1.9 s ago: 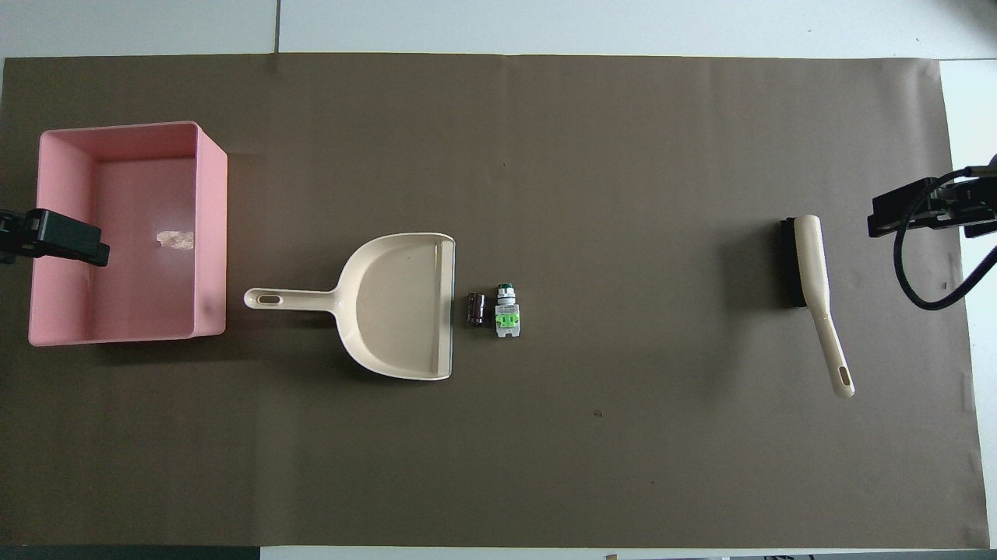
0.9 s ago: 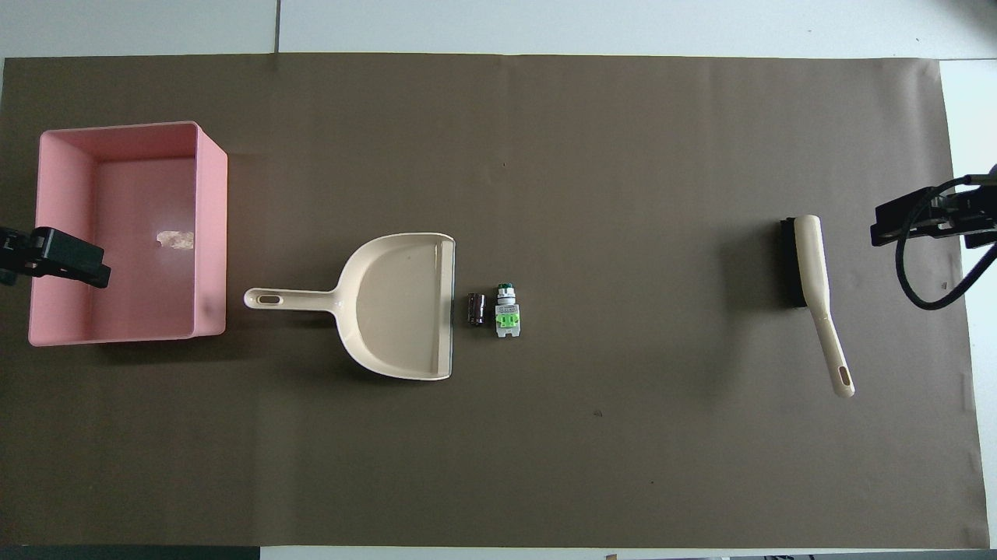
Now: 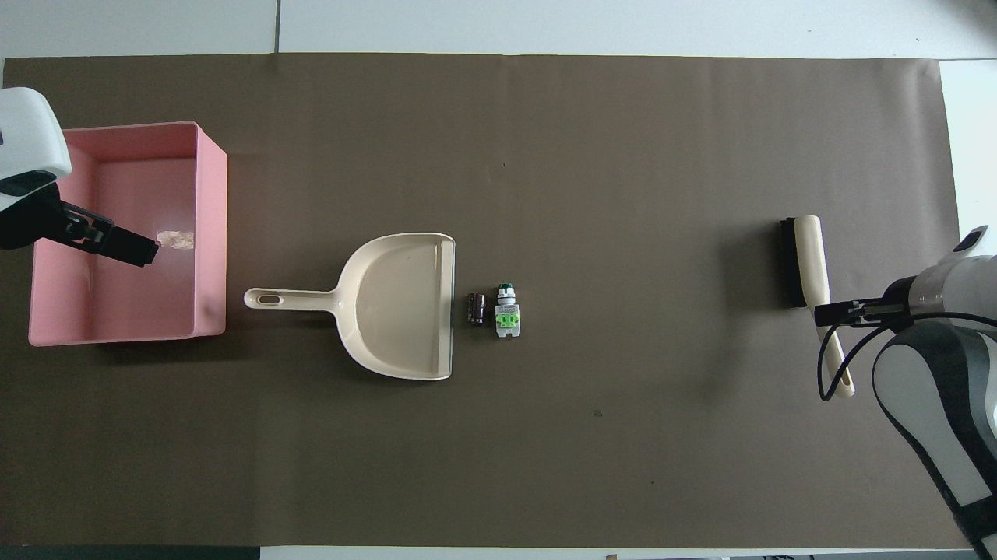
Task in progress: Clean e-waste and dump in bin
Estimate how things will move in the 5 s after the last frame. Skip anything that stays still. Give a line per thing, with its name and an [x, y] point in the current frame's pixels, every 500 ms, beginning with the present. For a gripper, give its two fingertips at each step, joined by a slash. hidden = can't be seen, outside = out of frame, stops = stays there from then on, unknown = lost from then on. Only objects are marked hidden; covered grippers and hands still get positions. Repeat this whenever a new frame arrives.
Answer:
beige hand brush with black bristles: [815, 296] [815, 296] [815, 296] [815, 296] [813, 294] [797, 283] [718, 308] [603, 363] [578, 366] [561, 358] [527, 354]
robot's left gripper: [141, 250]/[67, 222] [227, 271]/[176, 224] [292, 303]/[269, 251] [306, 326]/[292, 276] [305, 333]/[295, 284] [312, 318]/[303, 270] [312, 324]/[304, 278] [310, 315]/[306, 294] [282, 310]/[278, 289] [293, 302]/[292, 281] [302, 304]/[302, 283]
robot's right gripper: [881, 315]/[819, 317] [864, 335]/[806, 337] [855, 337]/[805, 341] [849, 339]/[807, 343] [832, 341]/[817, 343] [834, 323]/[817, 324] [722, 352]/[703, 351] [601, 416]/[584, 415] [591, 408]/[575, 410] [586, 401]/[571, 405] [546, 401]/[530, 403]

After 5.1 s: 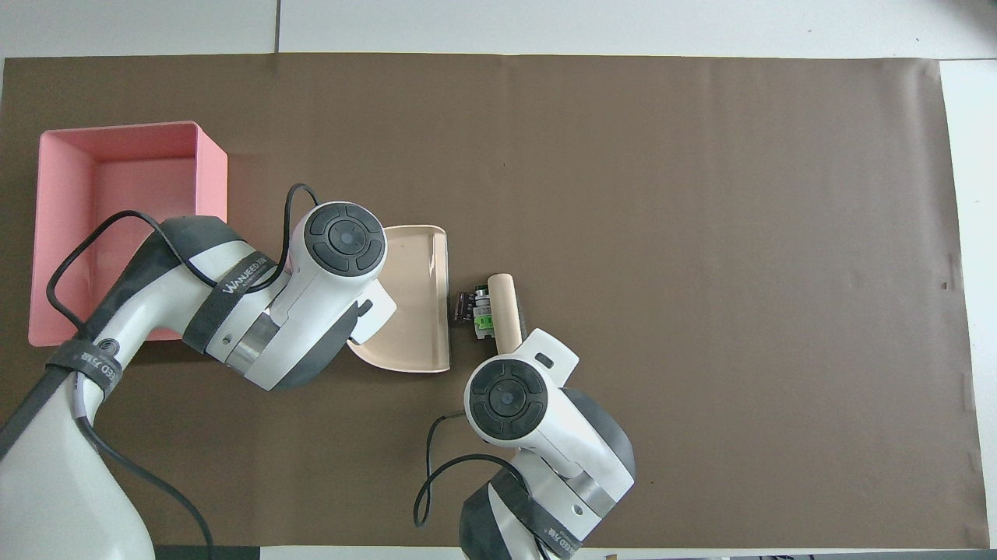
beige dustpan: [366, 299] [366, 299] [366, 294] [359, 287] [348, 285] [334, 274] [226, 247] [86, 221] [35, 224] [18, 221] [12, 210]
beige hand brush with black bristles: [509, 355] [438, 358] [431, 366] [467, 373] [555, 357] [726, 291] [805, 266] [813, 275] [813, 279] [816, 284] [818, 286]
dark cylindrical capacitor: [464, 308] [403, 289] [394, 282] [386, 276] [374, 272] [363, 260] [250, 232] [85, 200] [58, 209] [153, 237] hidden
grey push-button switch with green and orange parts: [484, 313] [417, 311] [403, 307] [396, 301] [389, 299] [378, 289] [274, 265] [136, 241] [78, 246] [131, 249] [160, 245]
robot's left gripper: [304, 305]/[304, 284] [303, 304]/[303, 283] [303, 299]/[304, 278] [298, 294]/[298, 274] [288, 290]/[288, 270] [282, 290]/[281, 268] [156, 257]/[155, 234] outside outside outside outside
robot's right gripper: [527, 402]/[511, 404] [438, 405]/[422, 405] [434, 412]/[418, 412] [471, 421]/[455, 422] [567, 400]/[549, 400] [744, 335]/[724, 335] [860, 306]/[842, 307] [839, 320]/[824, 321] [835, 324]/[819, 326] [849, 325]/[814, 329] [931, 267]/[863, 271]

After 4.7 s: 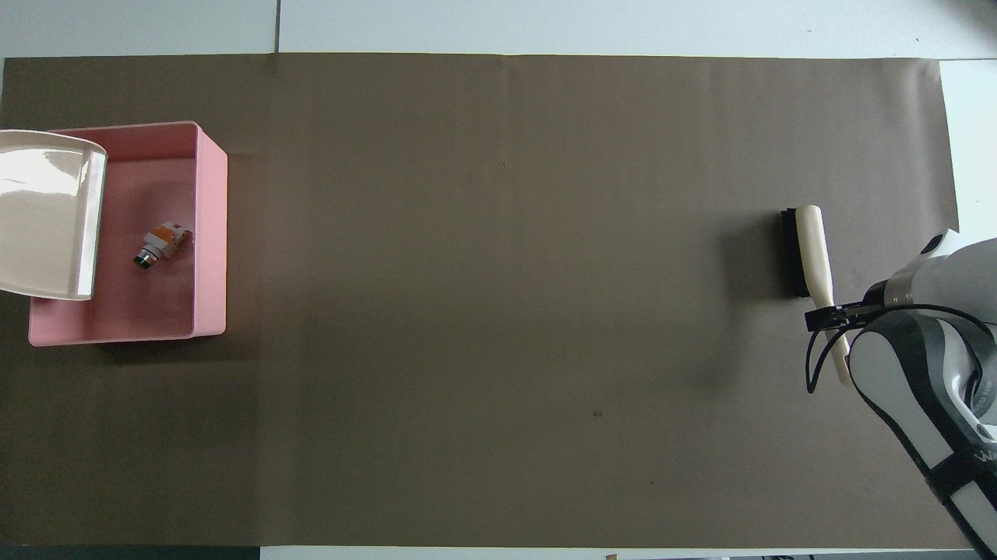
beige dustpan: [14, 213] [11, 207] [56, 219] [196, 251] [312, 279] [368, 299] [376, 303] stops
robot's left gripper: outside outside outside [116, 245]/[122, 220] [278, 284]/[280, 263] [305, 304]/[306, 283] [311, 317]/[309, 276] [260, 331]/[221, 286] [164, 287]/[99, 265] [71, 243]/outside [56, 257]/outside
robot's right gripper: [869, 315]/[813, 320] [969, 243]/[893, 243] outside/[955, 235] outside/[940, 233] outside/[935, 235] outside/[922, 235] outside/[913, 235] outside/[913, 235] [992, 249]/[900, 236] stops

